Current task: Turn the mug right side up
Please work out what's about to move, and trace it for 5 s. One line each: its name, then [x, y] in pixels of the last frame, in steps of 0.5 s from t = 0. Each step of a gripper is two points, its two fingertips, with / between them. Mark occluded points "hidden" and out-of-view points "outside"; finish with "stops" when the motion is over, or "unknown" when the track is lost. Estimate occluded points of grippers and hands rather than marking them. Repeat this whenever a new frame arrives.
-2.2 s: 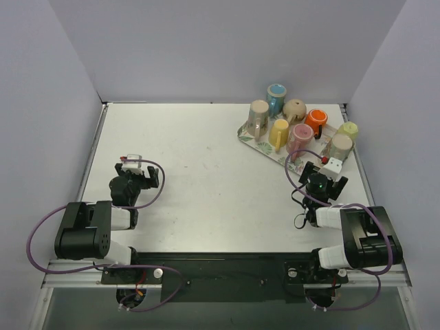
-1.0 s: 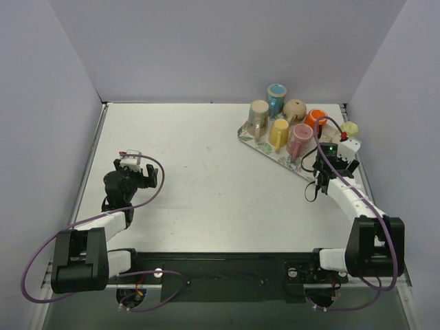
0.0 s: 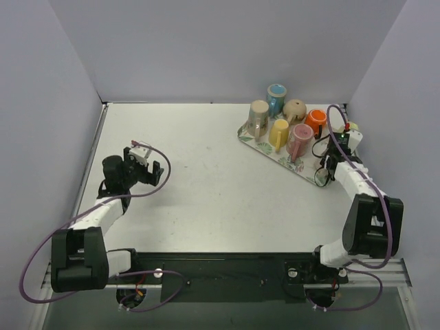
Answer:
cream floral mug: hidden [298, 168] [248, 162] [226, 159] [225, 159] [216, 160] [177, 166] [159, 168] stops
robot's left gripper: [145, 160]/[163, 169] [192, 159]/[202, 179] [212, 169]/[218, 191] [200, 160]/[209, 175] [196, 157]/[206, 170] [201, 161]/[202, 162] [157, 152]/[158, 154] [144, 162]/[146, 164] [141, 149]/[153, 157] [137, 138]/[152, 147] [160, 146]/[174, 161]
robot's right gripper: [330, 164]/[332, 165] [315, 168]/[317, 169] [249, 163]/[250, 164] [232, 161]/[233, 162] [230, 163]/[231, 164] [228, 160]/[236, 165] [263, 152]/[288, 158] [289, 156]/[312, 162] [295, 157]/[308, 161] [298, 149]/[301, 151] [303, 158]/[305, 159]

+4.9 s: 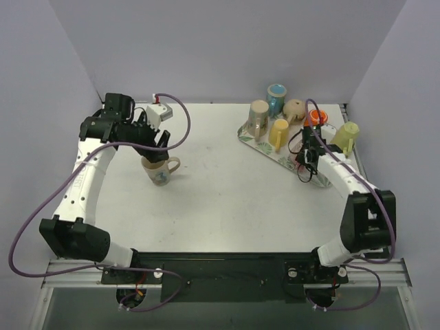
pink patterned mug: [302, 151] [271, 144] [224, 154] [212, 151] [206, 152] [205, 155] [203, 157] [203, 157] [217, 172] [225, 169] [223, 153]
robot's left gripper: [155, 145]/[169, 158] [184, 149]/[194, 172] [181, 139]/[195, 161] [185, 140]/[199, 161] [188, 152]/[188, 152] [188, 153]/[188, 153] [183, 163]/[187, 169] [187, 158]/[191, 165] [194, 155]/[195, 157] [192, 157]/[203, 175] [197, 159]/[207, 181]
robot's right gripper: [302, 160]/[304, 161] [268, 157]/[270, 158] [225, 164]/[227, 165] [215, 166]/[217, 167] [209, 161]/[210, 162] [212, 161]/[213, 162] [209, 166]/[210, 167] [209, 161]/[210, 162] [209, 171]/[210, 171] [218, 165]/[218, 165] [217, 142]/[218, 142]

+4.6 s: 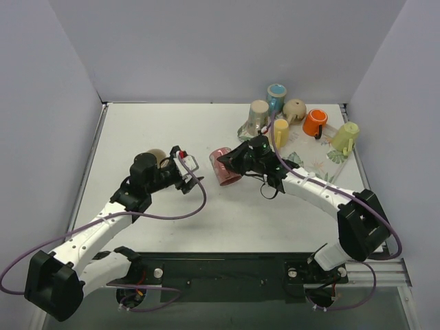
pink patterned mug: [225, 166] [222, 148] [215, 138] [209, 138] [208, 150] [209, 163] [205, 172] [199, 173] stops
robot's left gripper: [193, 157]/[204, 177] [198, 159]/[209, 181] [200, 147]/[217, 166] [189, 141]/[206, 154] [191, 147]/[192, 148] [200, 159]/[201, 160] [191, 167]/[192, 168] [188, 166]/[189, 167] [183, 154]/[192, 162] [168, 139]/[181, 150] [175, 143]/[186, 155]
robot's right gripper: [218, 160]/[218, 160] [217, 138]/[217, 138] [210, 133]/[210, 133] [205, 133]/[205, 133] [208, 137]/[208, 137] [238, 141]/[251, 150] [263, 155]/[283, 161] [273, 160]/[293, 165] [278, 147]/[292, 150] [276, 140]/[284, 142] [281, 142]/[282, 143]

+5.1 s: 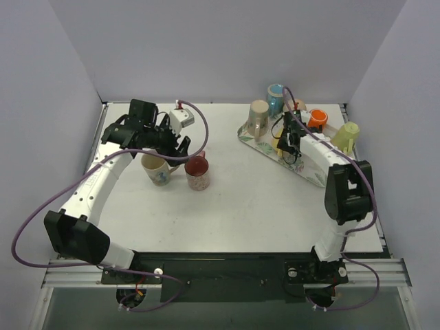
yellow mug: [282, 140] [244, 140] [210, 150] [203, 155] [203, 158] [204, 159] [203, 160] [198, 160] [213, 148] [214, 156] [210, 166]
robot's left gripper: [178, 146]/[190, 161] [186, 158]/[195, 183] [173, 154]/[186, 177] [185, 151]/[197, 172] [185, 149]/[196, 165] [188, 153]/[196, 166] [186, 161]/[186, 161] [180, 158]/[182, 161] [188, 164]/[193, 177] [186, 159]/[196, 177] [191, 163]/[202, 181]
robot's right gripper: [282, 147]/[283, 148] [251, 147]/[252, 148] [206, 165]/[207, 166] [206, 168]/[207, 168] [208, 172]/[209, 172] [207, 172]/[208, 172] [207, 173]/[208, 173] [201, 174]/[202, 174] [215, 157]/[216, 158] [218, 166]/[219, 167] [215, 178]/[216, 178]

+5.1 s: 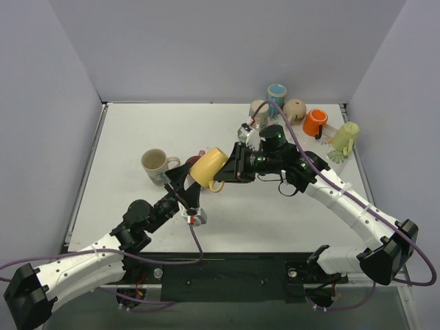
yellow mug: [209, 168] [205, 176] [202, 173] [144, 136] [113, 145] [116, 167] [118, 174] [118, 175] [118, 176] hidden [118, 176]
tall beige patterned mug: [258, 119] [258, 119] [258, 119] [258, 119] [258, 119] [258, 119] [257, 119] [255, 120] [252, 121] [229, 129] [220, 143]
robot's left gripper: [190, 163]/[202, 179] [187, 162]/[198, 171] [189, 166]/[192, 168] [133, 124]/[137, 127] [98, 148]/[101, 149] [107, 169]/[110, 170] [108, 172]/[114, 174] [106, 153]/[114, 155] [148, 130]/[158, 141] [187, 139]/[196, 164] [181, 135]/[193, 159]
robot's right gripper: [215, 179]/[216, 179] [211, 187]/[212, 187] [208, 181]/[216, 182] [239, 164]/[259, 164] [264, 145]/[287, 145] [255, 134]/[269, 133] [255, 123]/[267, 124] [263, 126]/[264, 126] [257, 127]/[259, 127] [240, 126]/[241, 128] [226, 141]/[227, 143]

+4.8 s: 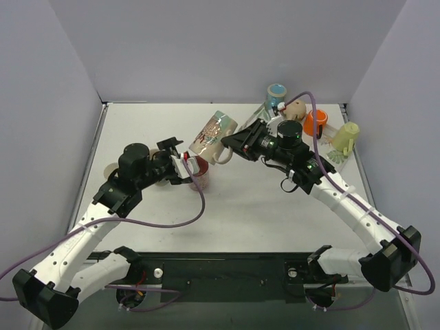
tall beige patterned mug: [214, 138] [230, 151] [248, 167] [245, 162] [234, 153] [226, 146] [223, 145] [216, 149] [163, 177] [117, 209] [115, 213]
robot's left gripper: [182, 141]/[192, 165] [191, 141]/[202, 167] [197, 144]/[207, 170] [204, 150]/[213, 177] [216, 159]/[226, 185] [206, 147]/[222, 166] [204, 151]/[205, 151] [199, 148]/[199, 149] [144, 150]/[145, 151] [105, 204]/[106, 204] [103, 207]/[103, 207]
robot's right gripper: [223, 140]/[224, 141] [228, 149]/[229, 150] [243, 163]/[243, 164] [241, 158]/[241, 158] [235, 140]/[235, 141] [220, 144]/[220, 144] [219, 135]/[219, 136] [234, 136]/[243, 143] [254, 151]/[273, 155] [269, 160]/[290, 162] [281, 157]/[303, 161]

